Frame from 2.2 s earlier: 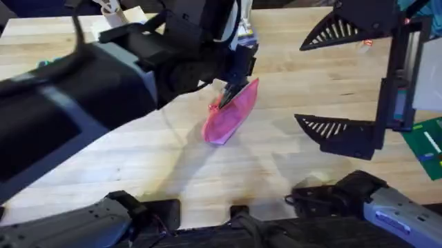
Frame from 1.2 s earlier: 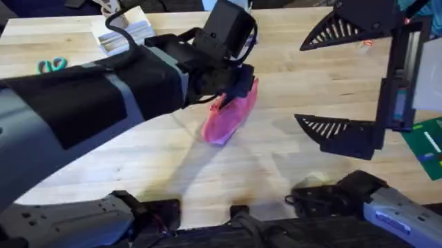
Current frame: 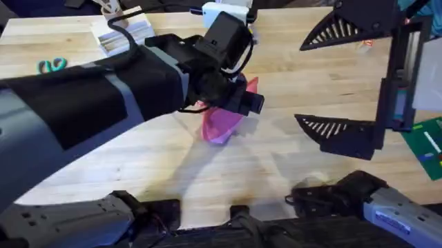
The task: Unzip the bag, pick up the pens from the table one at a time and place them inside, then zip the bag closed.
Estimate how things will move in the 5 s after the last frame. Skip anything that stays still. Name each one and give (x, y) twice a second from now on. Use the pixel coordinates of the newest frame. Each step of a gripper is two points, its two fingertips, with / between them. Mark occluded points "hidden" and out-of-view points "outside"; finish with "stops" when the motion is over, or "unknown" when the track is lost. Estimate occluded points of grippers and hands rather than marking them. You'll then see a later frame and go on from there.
robot's left gripper: (219, 95)/(250, 103) (218, 98)/(246, 112) (211, 89)/(241, 110) (197, 87)/(228, 112) (157, 100)/(194, 123) (148, 99)/(184, 123) (142, 89)/(180, 114) (135, 82)/(172, 110) (145, 77)/(173, 102) (163, 87)/(185, 114) (152, 90)/(175, 116)
robot's right gripper: (295, 117)/(300, 52) (295, 117)/(300, 52) (295, 117)/(300, 52) (295, 117)/(300, 52) (295, 116)/(300, 51) (293, 119)/(297, 53) (286, 121)/(286, 58) (263, 109)/(263, 58) (252, 99)/(258, 49) (239, 98)/(250, 56) (224, 103)/(234, 64)

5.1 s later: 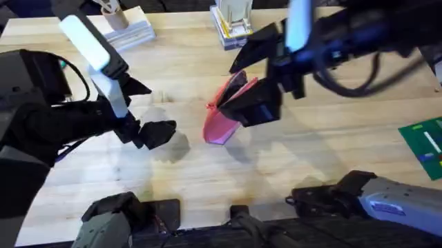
robot's left gripper: (152, 90)/(175, 117) (160, 93)/(178, 126) (160, 93)/(178, 126) (160, 93)/(178, 126) (160, 93)/(178, 126) (160, 93)/(178, 126) (160, 93)/(178, 126) (160, 93)/(178, 126) (167, 92)/(183, 125) (180, 93)/(192, 125) (193, 92)/(201, 124)
robot's right gripper: (218, 105)/(229, 70) (194, 119)/(211, 90) (194, 111)/(214, 87) (192, 114)/(210, 91) (198, 118)/(212, 100) (205, 119)/(215, 106) (211, 114)/(211, 114) (211, 114)/(211, 114) (207, 98)/(207, 98) (204, 88)/(204, 88) (203, 86)/(203, 85)

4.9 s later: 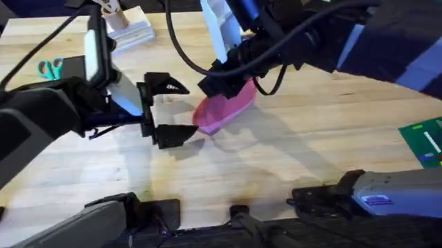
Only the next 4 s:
robot's left gripper: (189, 91)/(198, 122) (199, 91)/(206, 124) (202, 106)/(202, 106) (202, 106)/(202, 106) (200, 107)/(200, 107) (201, 107)/(201, 107) (201, 108)/(201, 108) (201, 106)/(202, 111) (199, 92)/(206, 124)
robot's right gripper: (203, 86)/(203, 86) (203, 86)/(203, 85) (203, 86)/(204, 85) (218, 78)/(218, 78) (253, 63)/(253, 63) (264, 70)/(264, 70) (272, 51)/(300, 50) (281, 60)/(311, 55) (276, 65)/(306, 54)

